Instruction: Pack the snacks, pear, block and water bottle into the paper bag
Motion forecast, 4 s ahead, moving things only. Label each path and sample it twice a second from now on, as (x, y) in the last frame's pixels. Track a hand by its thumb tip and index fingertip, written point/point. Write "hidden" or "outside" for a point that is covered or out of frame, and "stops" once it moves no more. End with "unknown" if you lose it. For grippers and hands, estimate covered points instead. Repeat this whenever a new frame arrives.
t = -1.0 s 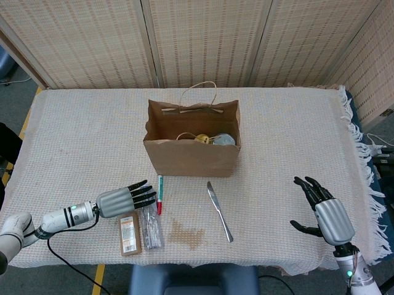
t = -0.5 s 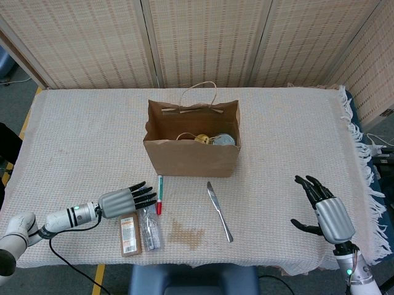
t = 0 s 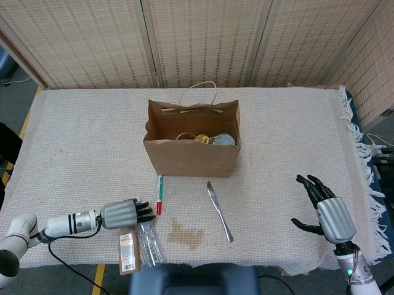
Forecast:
clear plastic water bottle: (148, 237) (148, 235) (147, 224) (111, 154) (112, 125) (161, 112) (172, 106) (187, 129) (193, 136)
left robot hand: (139, 221)/(156, 217) (140, 219)/(156, 213) (135, 208)/(153, 199) (88, 154)/(103, 129) (85, 128)/(96, 101) (129, 113)/(142, 85) (147, 106)/(156, 78) (148, 112)/(160, 79) (121, 126)/(127, 90)

